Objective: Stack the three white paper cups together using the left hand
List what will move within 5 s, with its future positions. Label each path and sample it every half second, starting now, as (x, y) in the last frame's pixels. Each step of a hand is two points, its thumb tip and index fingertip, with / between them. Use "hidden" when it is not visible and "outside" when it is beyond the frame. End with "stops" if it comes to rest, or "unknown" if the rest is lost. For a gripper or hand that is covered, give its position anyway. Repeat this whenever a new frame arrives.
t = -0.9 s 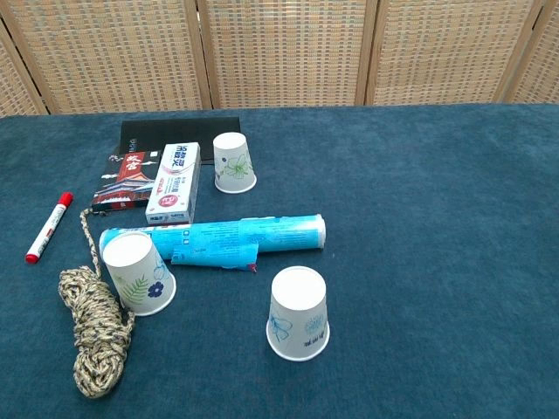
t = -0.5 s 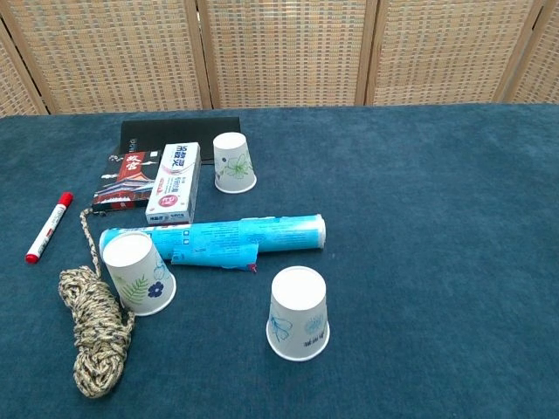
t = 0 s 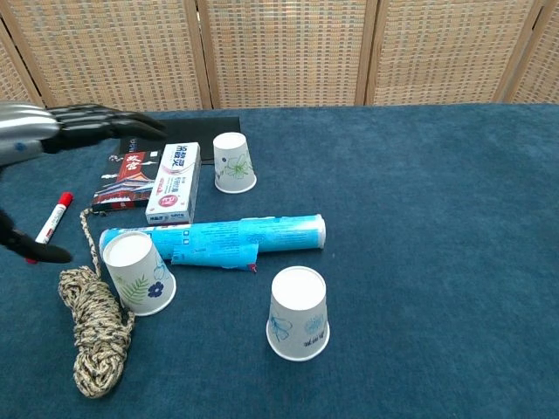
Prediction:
white paper cup with blue flowers: (298, 312) (298, 312) (304, 315) (294, 263) (140, 190) (106, 204) (127, 234) (135, 260) (135, 265) stops
silver and black robot hand: (70, 258)/(166, 136) (212, 298)/(320, 227) (270, 314)/(328, 275) (269, 267)/(314, 227) (118, 197)/(156, 154) (83, 210)/(123, 168) (89, 229)/(150, 181) (96, 213)/(174, 141) (161, 180)/(213, 119) (217, 162)/(245, 120) (233, 162)/(250, 134)

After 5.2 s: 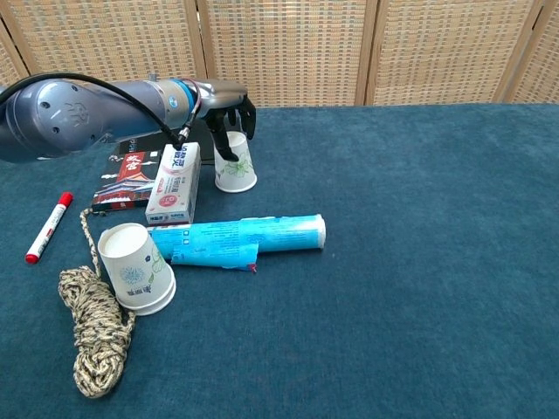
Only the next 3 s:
white paper cup with green flower: (234, 161) (235, 159) (244, 123) (188, 142) (112, 201) (111, 221) (133, 258)
silver and black robot hand: (238, 160)/(250, 138) (238, 154)/(248, 137) (243, 116)/(258, 96) (180, 137)/(204, 114) (94, 199)/(131, 175) (93, 220)/(130, 196) (61, 238)/(173, 148)

